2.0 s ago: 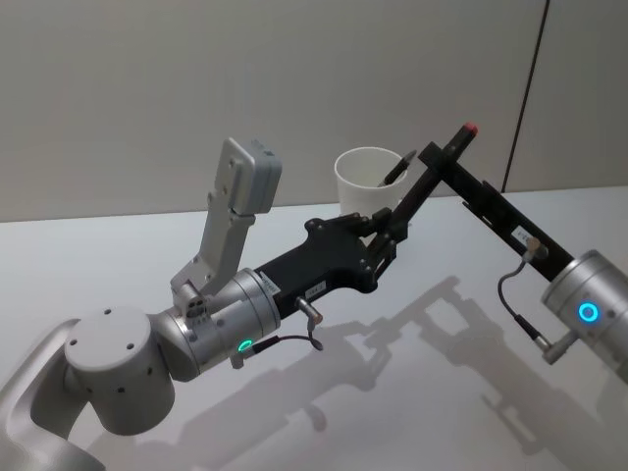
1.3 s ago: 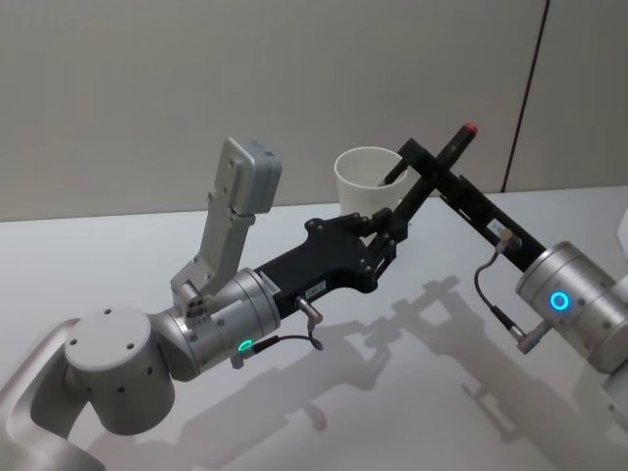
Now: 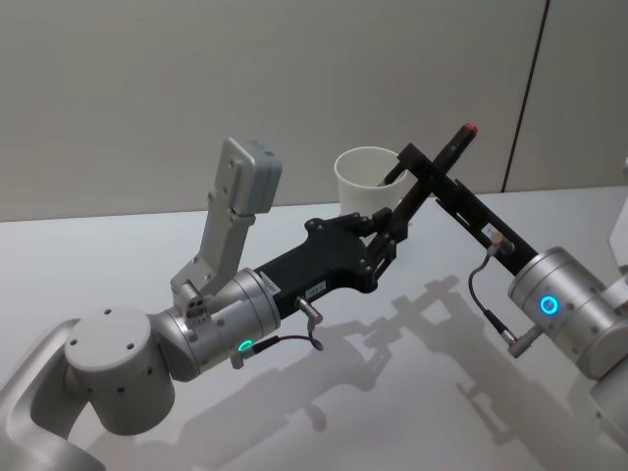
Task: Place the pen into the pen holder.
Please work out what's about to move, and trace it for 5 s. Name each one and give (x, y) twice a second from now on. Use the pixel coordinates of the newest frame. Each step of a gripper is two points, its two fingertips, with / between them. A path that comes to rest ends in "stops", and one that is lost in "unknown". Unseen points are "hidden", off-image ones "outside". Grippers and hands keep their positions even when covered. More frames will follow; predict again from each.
black marker with red ends: (420, 193) (420, 193) (422, 196) (422, 197) (423, 197) (430, 191) (458, 167) (476, 135) (470, 111) (452, 102) (431, 107)
robot's left gripper: (391, 222)/(402, 230) (391, 222)/(402, 230) (391, 222)/(402, 230) (390, 220)/(403, 230) (381, 211)/(419, 239) (372, 206)/(426, 246) stops
robot's right gripper: (408, 149)/(442, 177) (416, 154)/(439, 173) (426, 162)/(433, 168) (427, 163)/(435, 169) (427, 163)/(435, 169) (434, 158)/(442, 164) (467, 134)/(473, 142) (483, 97)/(490, 104) (474, 71)/(482, 77) (452, 69)/(461, 74) (426, 76)/(435, 79)

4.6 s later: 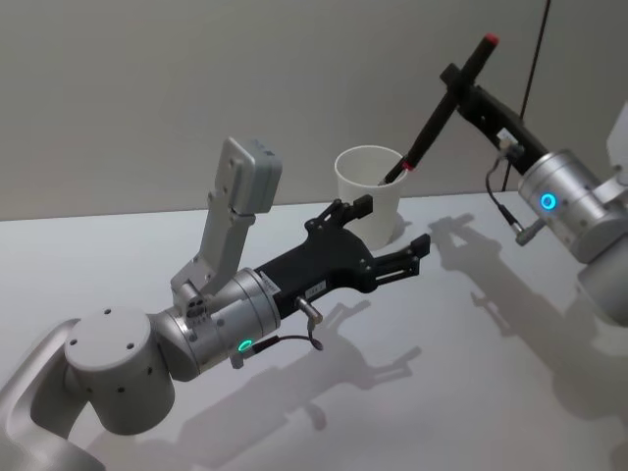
black marker with red ends: (449, 102) (428, 107) (411, 109) (398, 118) (394, 175) (391, 187) stops
robot's left gripper: (372, 206)/(426, 246) (372, 206)/(426, 246) (372, 206)/(426, 246) (372, 206)/(426, 246) (372, 206)/(426, 246) (372, 206)/(426, 246) (372, 206)/(426, 246) (372, 206)/(426, 246) (372, 206)/(426, 246) (366, 204)/(420, 243) (324, 190)/(381, 226)
robot's right gripper: (448, 70)/(456, 75) (423, 76)/(432, 80) (404, 77)/(413, 79) (392, 85)/(402, 85) (390, 94)/(402, 92) (384, 98)/(410, 91) (372, 103)/(424, 89) (371, 105)/(426, 89) (378, 100)/(433, 86) (390, 103)/(447, 88) (417, 137)/(476, 121)

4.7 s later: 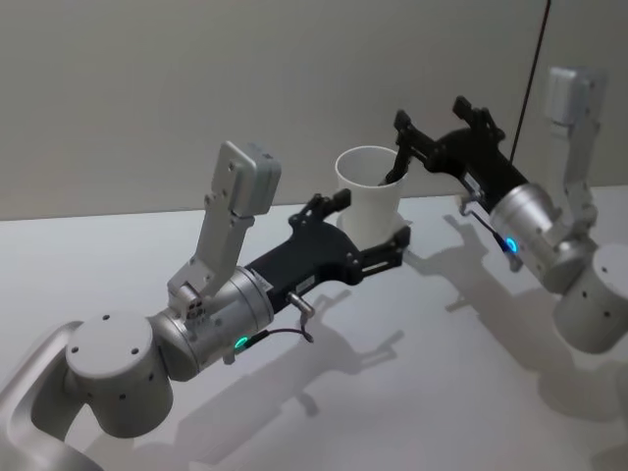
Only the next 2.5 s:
robot's left gripper: (347, 198)/(403, 235) (302, 182)/(361, 217) (264, 167)/(327, 199) stops
robot's right gripper: (402, 118)/(459, 103) (430, 152)/(490, 136) (458, 185)/(520, 167) (479, 212)/(545, 192) (483, 218)/(550, 197) (483, 218)/(549, 197)

